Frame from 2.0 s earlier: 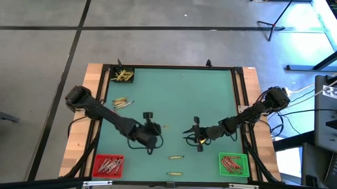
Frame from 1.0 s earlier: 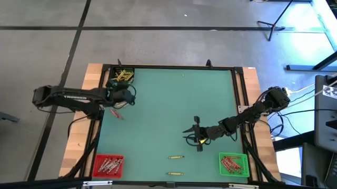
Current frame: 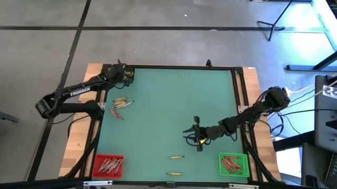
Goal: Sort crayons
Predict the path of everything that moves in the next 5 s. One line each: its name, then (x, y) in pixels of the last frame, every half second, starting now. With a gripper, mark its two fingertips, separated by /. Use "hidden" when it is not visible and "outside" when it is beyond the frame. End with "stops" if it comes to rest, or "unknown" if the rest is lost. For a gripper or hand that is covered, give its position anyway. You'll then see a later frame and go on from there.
yellow crayon: (176, 157) (176, 157) (176, 157) (176, 157) (176, 157) (176, 157) (177, 157) (176, 157) (170, 145) (156, 116) (140, 90)
robot's left gripper: (120, 73)/(121, 73) (124, 73)/(127, 75) (146, 89)/(147, 92) (152, 103)/(153, 106) (164, 124)/(164, 128) (174, 149)/(173, 154) (175, 157)/(174, 162) (173, 157)/(173, 157) (170, 147)/(170, 148) (154, 115)/(155, 115) (135, 87)/(135, 87)

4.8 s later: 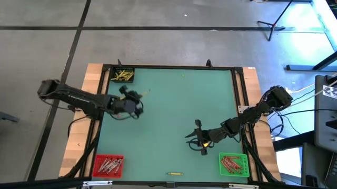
yellow crayon: (143, 94) (135, 84) (127, 74) stops
robot's left gripper: (142, 95)/(142, 96) (126, 80)/(127, 80) (121, 74)/(122, 75) (133, 79)/(136, 82) (152, 109)/(152, 113) (163, 136)/(162, 141) (178, 157)/(177, 162) (183, 174)/(182, 180) (181, 170)/(180, 175) (179, 168)/(178, 172) (178, 169)/(178, 170)

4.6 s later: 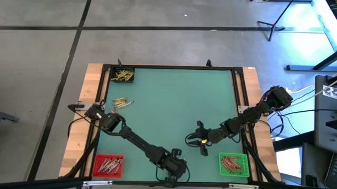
robot's left gripper: (179, 168)/(178, 171) (178, 170)/(177, 170) (169, 154)/(169, 154) (161, 132)/(161, 132) (144, 102)/(144, 102) (132, 81)/(132, 81) (130, 69)/(130, 70) (125, 68)/(127, 70) (124, 86)/(125, 88) (121, 94)/(123, 97) (119, 97)/(120, 99)
robot's right gripper: (188, 143)/(187, 139) (187, 142)/(187, 138) (187, 141)/(186, 137) (185, 137)/(185, 133) (183, 129)/(184, 125) (183, 114)/(184, 111) (183, 111)/(184, 107) stops

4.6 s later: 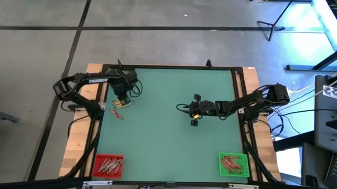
yellow crayon: (120, 99) (119, 99) (119, 100) (118, 99) hidden hidden hidden hidden hidden (124, 74) (124, 74)
robot's left gripper: (121, 96)/(122, 98) (119, 97)/(120, 99) (121, 97)/(122, 99) (121, 97)/(121, 97) (123, 92)/(123, 93) (130, 75)/(130, 75) (126, 71)/(127, 72) (127, 78)/(128, 81) (126, 92)/(128, 95) (122, 97)/(123, 99) (119, 99)/(121, 101)

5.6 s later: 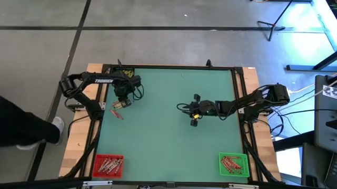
yellow crayon: (120, 101) (120, 101) (120, 101) (119, 101) hidden hidden hidden hidden (125, 75) stops
robot's left gripper: (120, 97)/(121, 100) (119, 97)/(120, 99) (118, 97)/(119, 99) (118, 99)/(118, 99) (126, 87)/(126, 88) (128, 72)/(128, 72) (125, 70)/(125, 71) (132, 80)/(134, 84) (127, 97)/(129, 100) (121, 97)/(123, 100) (120, 99)/(121, 102)

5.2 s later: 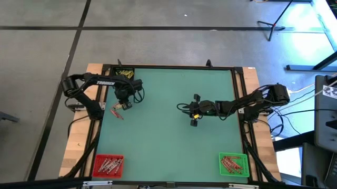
robot's left gripper: (120, 99)/(122, 102) (119, 100)/(121, 102) (120, 101)/(120, 101) (125, 94)/(125, 94) (154, 101)/(154, 102) (175, 113)/(175, 113) (180, 114)/(180, 114) (179, 113)/(180, 115) (179, 115)/(179, 119) (177, 119)/(178, 123) (177, 118)/(178, 122)
robot's right gripper: (182, 111)/(183, 108) (182, 111)/(183, 108) (182, 111)/(183, 108) (182, 111)/(183, 108) (180, 115)/(180, 108) (177, 115)/(177, 107) (177, 117)/(177, 112) (177, 114)/(177, 114) (191, 125)/(191, 125) (214, 151)/(214, 151) (226, 163)/(227, 161)

